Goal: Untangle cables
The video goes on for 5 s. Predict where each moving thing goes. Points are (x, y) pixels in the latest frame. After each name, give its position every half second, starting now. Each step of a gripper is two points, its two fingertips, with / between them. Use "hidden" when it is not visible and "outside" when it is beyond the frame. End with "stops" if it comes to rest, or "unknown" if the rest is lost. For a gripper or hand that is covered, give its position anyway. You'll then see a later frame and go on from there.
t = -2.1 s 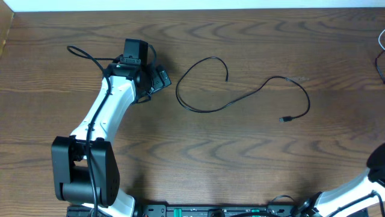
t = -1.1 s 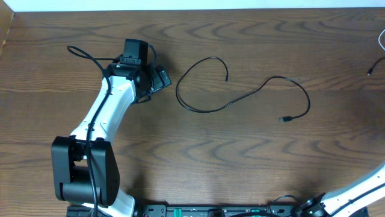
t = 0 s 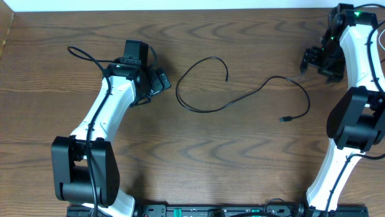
long black USB cable: (242, 95) (242, 95) (245, 85) (247, 76) (250, 67) (264, 68) (286, 72) (267, 76) (243, 81) (242, 90) (242, 95)
robot's left gripper: (140, 96)/(165, 84) (140, 95)/(165, 82) (140, 94)/(165, 82) (152, 94)/(178, 84) (168, 97)/(193, 90) (189, 96)/(213, 92) (190, 95)/(214, 91) (190, 95)/(214, 91) (190, 99)/(214, 96) (174, 92)/(196, 86) (142, 82)/(163, 71)
robot's right gripper: (303, 73)/(326, 81) (297, 97)/(314, 100) (296, 94)/(296, 94) (277, 75)/(277, 75) (310, 59)/(310, 59) (325, 61)/(325, 61) (347, 58)/(347, 58) (273, 38)/(273, 38) (232, 55)/(232, 55) (220, 73)/(220, 72) (213, 87)/(221, 85)

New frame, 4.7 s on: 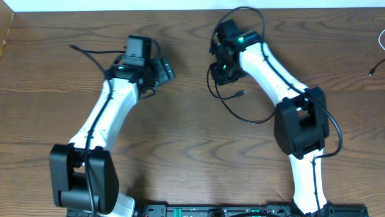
long black USB cable: (241, 95) (243, 96) (245, 97) (246, 97) (247, 96) (250, 92) (261, 90) (265, 95) (247, 105) (244, 108) (244, 108)
robot's right gripper: (217, 83)/(221, 82) (213, 86)/(221, 83) (210, 99)/(222, 88) (213, 104)/(220, 96) (220, 95)/(220, 95) (232, 68)/(232, 68) (314, 19)/(314, 19) (311, 44)/(311, 44) (239, 83)/(239, 83) (218, 99)/(222, 97) (209, 97)/(222, 93)

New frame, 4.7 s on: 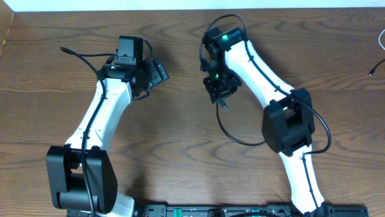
long black USB cable: (244, 108) (244, 108) (244, 108) (244, 108) (245, 103) (263, 96) (300, 97) (324, 100) (329, 106) (333, 112) (333, 112)
robot's right gripper: (213, 102)/(221, 99) (210, 97)/(221, 95) (216, 97)/(219, 96) (218, 99)/(218, 99) (239, 67)/(239, 67) (315, 42)/(315, 42) outside outside outside (324, 50)/(351, 56) (305, 51)/(321, 57)

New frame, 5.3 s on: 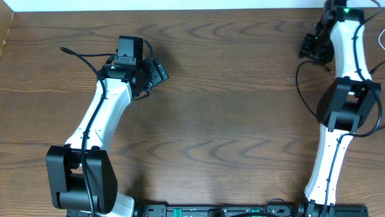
long black USB cable: (333, 112) (333, 112) (336, 112) (356, 105) (351, 104) (351, 104) (351, 104) (351, 104) (357, 94) (379, 56) (379, 63)
robot's right gripper: (301, 57)/(312, 62) (298, 64)/(306, 67) (304, 64)/(304, 64) (364, 38)/(364, 38) outside (354, 65)/(368, 74) (314, 85)/(329, 90) (316, 89)/(329, 94) (326, 88)/(326, 88) outside outside

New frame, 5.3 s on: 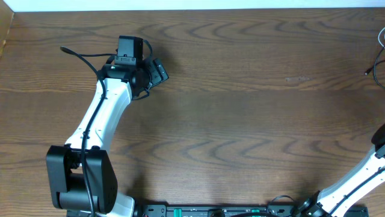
robot's left gripper: (142, 83)/(163, 72) (142, 83)/(163, 72) (142, 83)/(163, 72) (142, 83)/(163, 72) (142, 83)/(163, 72) (142, 84)/(163, 72) (142, 84)/(163, 72) (142, 83)/(163, 72) (142, 83)/(163, 72) (141, 89)/(163, 78) (127, 74)/(157, 76)
robot's right gripper: outside (382, 13)/outside (319, 37)/(360, 31) (327, 63)/(373, 57) (332, 60)/(383, 52) (305, 96)/(348, 89) (286, 120)/(323, 112) (283, 124)/(318, 116) stops

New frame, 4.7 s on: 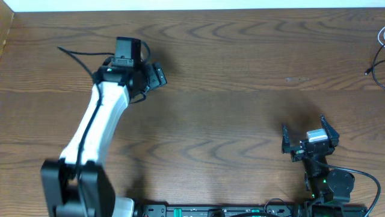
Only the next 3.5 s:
robot's left gripper: (138, 83)/(161, 74) (122, 82)/(154, 93) (113, 110)/(146, 117) (109, 118)/(142, 120) (109, 122)/(141, 122) stops

